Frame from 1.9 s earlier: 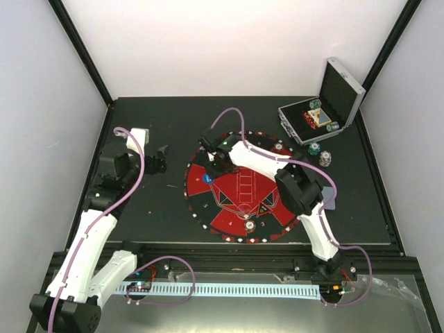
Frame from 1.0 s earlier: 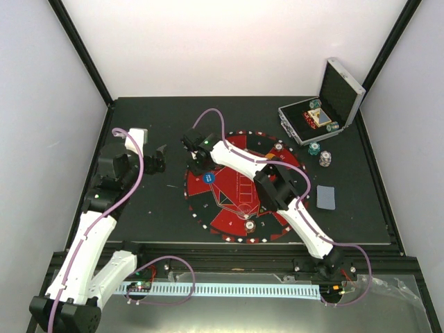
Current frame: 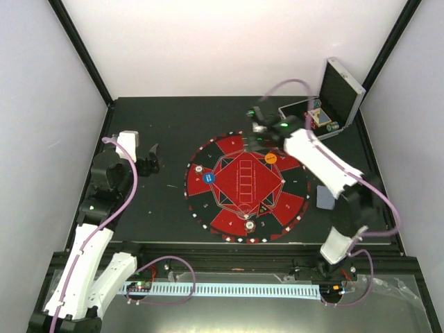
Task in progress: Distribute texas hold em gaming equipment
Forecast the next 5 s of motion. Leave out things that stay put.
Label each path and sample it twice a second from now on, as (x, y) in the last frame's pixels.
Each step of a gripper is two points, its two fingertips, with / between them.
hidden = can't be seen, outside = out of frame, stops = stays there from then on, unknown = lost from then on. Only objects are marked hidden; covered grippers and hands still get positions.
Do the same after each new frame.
purple poker chip stack: hidden hidden hidden (325, 156) (325, 156) (325, 156) hidden hidden (286, 155) stops
robot's right gripper: (247, 143)/(268, 139) (317, 157)/(337, 163) (320, 152)/(337, 156) (320, 155)/(335, 159) (320, 155)/(332, 158) (321, 155)/(331, 157) (322, 150)/(332, 152) (289, 148)/(299, 149) (282, 153)/(291, 154) (281, 153)/(294, 154) (316, 152)/(333, 157)

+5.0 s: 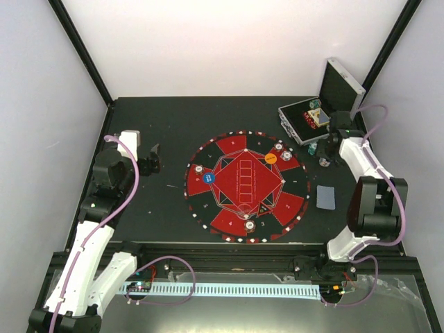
purple poker chip stack: (325, 159) (325, 159) (325, 159) (325, 159) hidden hidden hidden hidden hidden hidden (264, 223)
robot's right gripper: (319, 154)/(337, 158) (318, 153)/(335, 158) (318, 156)/(333, 160) (319, 159)/(332, 162) (321, 158)/(330, 161) (322, 151)/(332, 154) (281, 178)/(291, 178) (264, 218)/(274, 216) (260, 225)/(269, 223) (258, 225)/(270, 222) (257, 212)/(273, 208)

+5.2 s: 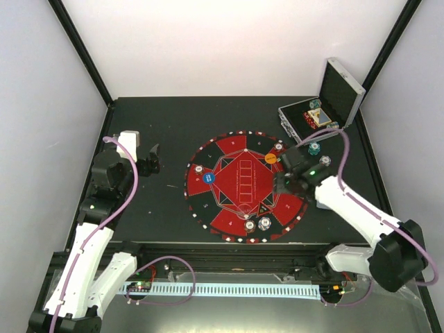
robot's left gripper: (129, 143)/(158, 146) (132, 139)/(160, 141) (131, 125)/(161, 128) (129, 126)/(159, 129) (129, 126)/(159, 129) (128, 126)/(158, 129) (127, 127)/(157, 129) (127, 127)/(157, 130) stops
robot's right gripper: (275, 184)/(295, 185) (319, 156)/(336, 163) (318, 156)/(335, 162) (317, 159)/(332, 165) (318, 161)/(330, 166) (319, 161)/(328, 164) (318, 163)/(327, 166) (304, 162)/(313, 164) (244, 163)/(254, 161) (205, 175)/(214, 171) (196, 181)/(204, 177)

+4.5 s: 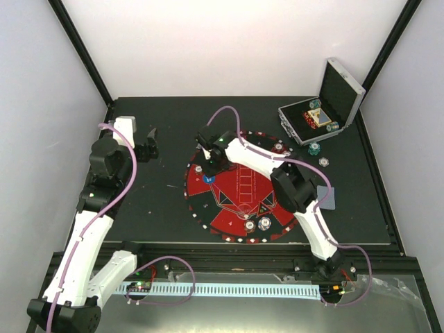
robot's right gripper: (207, 174)/(215, 170) (196, 181)/(204, 177) (194, 183)/(202, 179) (192, 185)/(201, 180) (190, 185)/(201, 179) (220, 163)/(235, 157) (309, 149)/(326, 152) (308, 140)/(326, 143) (309, 144)/(324, 145) (309, 147)/(322, 148) (311, 147)/(321, 147)

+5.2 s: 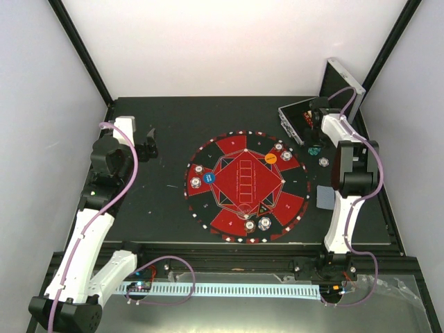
green poker chip stack: (314, 144) (310, 141) hidden (281, 165) stops
robot's right gripper: (312, 146)/(321, 146) (297, 148)/(306, 148) (274, 162)/(283, 162) (276, 166)/(285, 165) (277, 164)/(286, 164) (276, 165)/(287, 164) (276, 165)/(289, 164) (300, 148)/(318, 151) (311, 145)/(328, 149) (310, 144)/(325, 147) (309, 148)/(322, 151)

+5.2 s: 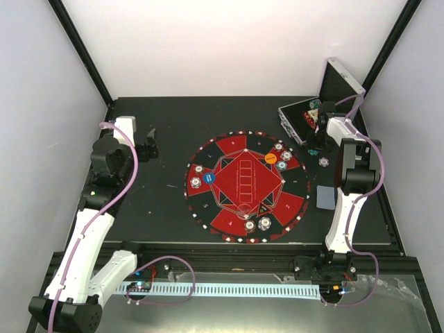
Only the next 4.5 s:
green poker chip stack: (314, 149) hidden hidden hidden hidden hidden hidden hidden hidden (277, 225)
robot's right gripper: (310, 148)/(320, 150) (311, 148)/(320, 149) (305, 144)/(315, 145) (251, 176)/(260, 174) (258, 211)/(267, 207) (270, 223)/(280, 221) (272, 222)/(283, 220) (272, 224)/(282, 223) stops

